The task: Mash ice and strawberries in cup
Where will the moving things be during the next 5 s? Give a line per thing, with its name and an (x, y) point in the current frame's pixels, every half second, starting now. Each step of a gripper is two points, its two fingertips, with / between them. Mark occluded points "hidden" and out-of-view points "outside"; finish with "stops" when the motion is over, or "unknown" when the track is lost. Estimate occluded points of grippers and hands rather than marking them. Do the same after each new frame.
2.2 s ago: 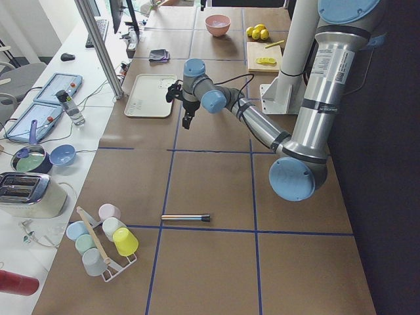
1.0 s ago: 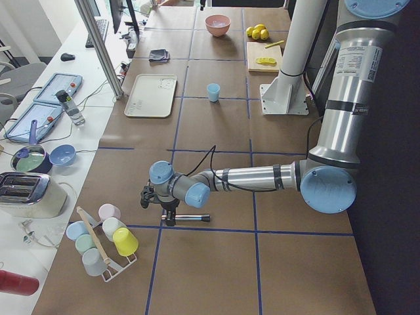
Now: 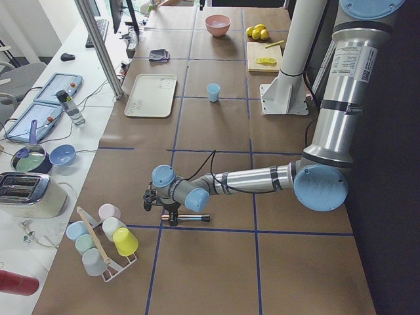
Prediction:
steel muddler with black tip: (186, 217) (186, 217) (185, 202) (183, 183) hidden hidden hidden (206, 61) (207, 66) (208, 71) (209, 76)
robot's left gripper: (176, 224)/(177, 208) (177, 225)/(178, 214) (177, 212)/(177, 206) (171, 176)/(172, 170) (178, 109)/(180, 104) (201, 65)/(204, 62) (202, 53)/(206, 51) (200, 54)/(203, 52) (203, 60)/(207, 58) (204, 63)/(208, 61) (203, 69)/(207, 67)

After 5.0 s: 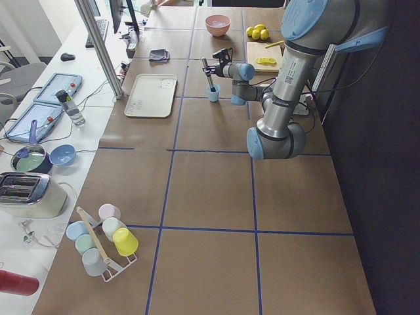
steel muddler with black tip: (209, 76) (210, 71) (208, 67) (202, 61) (194, 84) (186, 109) (182, 136) (184, 168) (186, 199) (188, 205) (191, 209)
robot's left gripper: (203, 69)/(207, 67) (203, 71)/(207, 69) (204, 59)/(207, 57) (197, 54)/(200, 53) (188, 64)/(191, 63) (176, 97)/(179, 95) (172, 138)/(175, 135) (179, 175)/(180, 171) (176, 204)/(176, 199) (180, 212)/(181, 206) (184, 216)/(184, 211)

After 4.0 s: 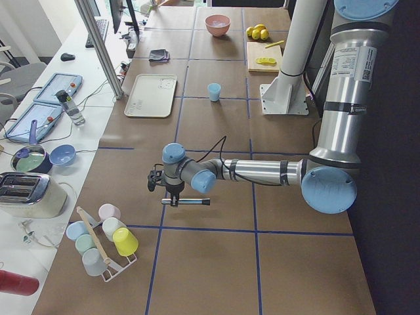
steel muddler with black tip: (186, 201) (189, 205) (192, 209) (195, 213) stops
robot's left gripper: (176, 206)/(176, 200) (181, 213)/(181, 207) (184, 217)/(185, 211) (184, 218)/(185, 212) (185, 219)/(186, 213) (185, 220)/(186, 213) (183, 219)/(186, 202) (178, 209)/(181, 190) (164, 209)/(170, 187) (181, 219)/(186, 196) (198, 220)/(201, 196)
robot's right gripper: (205, 4)/outside (205, 4)/outside (205, 4)/outside (205, 4)/outside (205, 4)/outside (205, 4)/outside (205, 4)/outside (206, 4)/outside (208, 3)/outside (209, 3)/outside (214, 2)/outside

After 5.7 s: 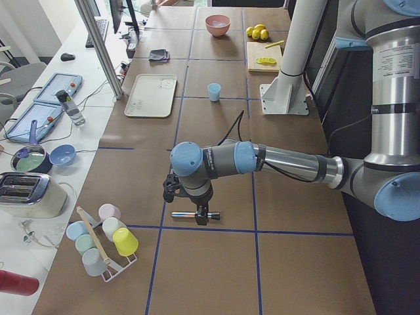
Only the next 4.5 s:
robot's left gripper: (206, 220)/(208, 196) (199, 228)/(203, 204) (194, 231)/(197, 207) (199, 232)/(201, 208) (205, 229)/(207, 204) (207, 227)/(208, 203) (208, 225)/(210, 202) stops

